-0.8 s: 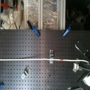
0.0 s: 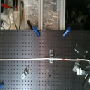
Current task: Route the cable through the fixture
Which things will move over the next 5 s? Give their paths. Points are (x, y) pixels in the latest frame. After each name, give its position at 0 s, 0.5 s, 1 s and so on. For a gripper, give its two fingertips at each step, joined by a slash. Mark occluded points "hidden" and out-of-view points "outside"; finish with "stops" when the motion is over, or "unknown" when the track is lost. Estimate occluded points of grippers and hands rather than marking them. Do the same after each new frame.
white cable with red band: (45, 59) (43, 59) (41, 59) (40, 59) (38, 59) (37, 59) (37, 59) (37, 59) (36, 60) (38, 54) (38, 53)
robot's right gripper: (88, 62)/(88, 61) (85, 63)/(86, 63) (82, 65)/(82, 64) (80, 63)/(80, 63) (74, 59)/(75, 58) (73, 58)/(74, 57) (72, 56)/(72, 55) (72, 52)/(72, 51) (71, 50)/(71, 50) (75, 55)/(75, 54) (74, 56)/(75, 56)

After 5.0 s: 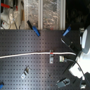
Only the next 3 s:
white cable with red band: (38, 53) (38, 54) (38, 57) (38, 58) (37, 57) stops
robot's right gripper: (74, 56)/(75, 56) (74, 58)/(75, 57) (75, 60)/(75, 60) (74, 62)/(75, 61) (72, 59)/(72, 58) (72, 57)/(72, 57) (71, 50)/(71, 49)

